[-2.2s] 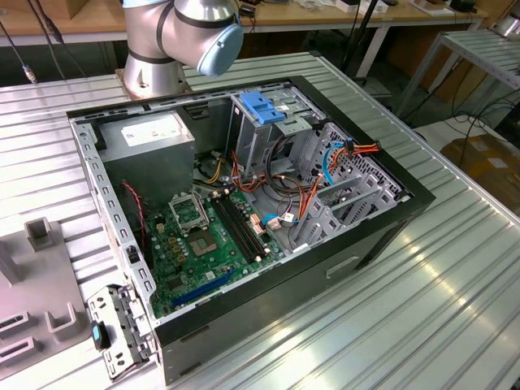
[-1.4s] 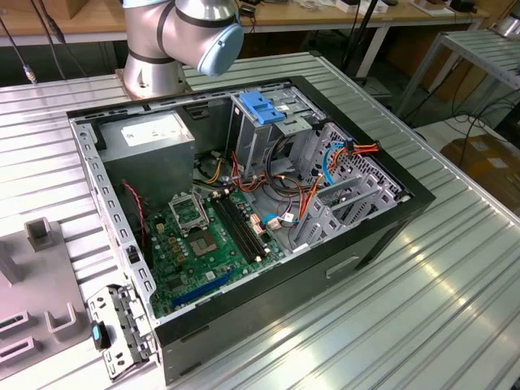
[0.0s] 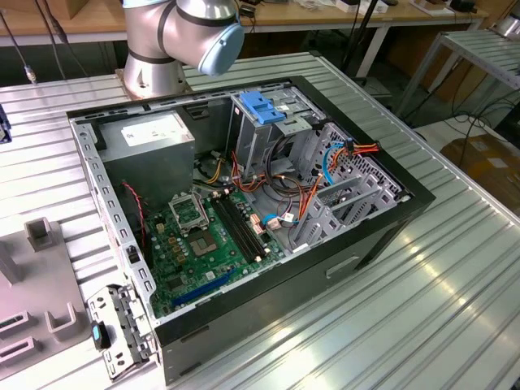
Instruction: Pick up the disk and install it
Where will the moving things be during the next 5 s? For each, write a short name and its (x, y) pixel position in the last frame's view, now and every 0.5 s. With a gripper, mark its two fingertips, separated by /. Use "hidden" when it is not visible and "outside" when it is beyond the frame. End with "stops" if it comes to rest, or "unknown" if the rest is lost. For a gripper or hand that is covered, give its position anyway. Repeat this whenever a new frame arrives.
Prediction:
hard disk in blue caddy: (3, 127) (6, 117) (9, 109) (11, 102) (14, 91) (18, 82) (22, 78) (25, 75) stops

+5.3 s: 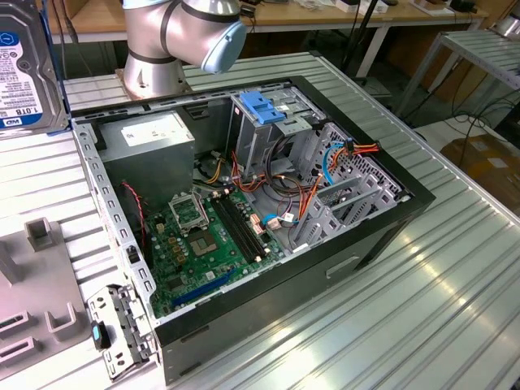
hard disk in blue caddy: (28, 73) (29, 73) (31, 72) (33, 72) (35, 72) (35, 71) (36, 73) (38, 73) (40, 73) (43, 73) (47, 73)

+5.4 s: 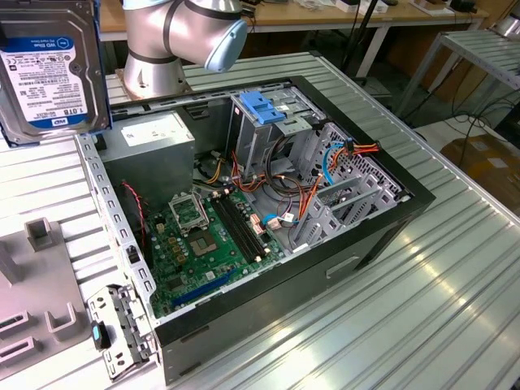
hard disk in blue caddy: (50, 72) (57, 71) (66, 70) (77, 69) (87, 69) (96, 69) (106, 69) (115, 68) (125, 68) (134, 69) (143, 69)
gripper: outside/(3, 50) (10, 35)/(14, 50) (23, 35)/(28, 50) (38, 35)/(44, 49) (57, 34)/(63, 48) (69, 34)/(76, 48) (78, 35)/(85, 48) (84, 37)/(91, 51) (94, 39)/(102, 52) (104, 40)/(112, 53) (115, 40)/(123, 53)

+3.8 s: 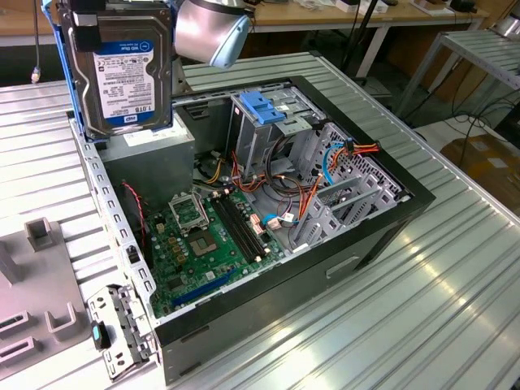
hard disk in blue caddy: (121, 68) (130, 69) (139, 69) (149, 69) (157, 69) (165, 69) (172, 69) (176, 69) (178, 69) stops
gripper: (89, 38)/(97, 51) (100, 39)/(108, 52) (110, 40)/(118, 53) (121, 40)/(129, 53) (130, 41)/(139, 53) (138, 41)/(147, 54) (147, 41)/(156, 54) (153, 41)/(162, 53) (153, 41)/(162, 54) (154, 43)/(163, 55) (155, 45)/(165, 57)

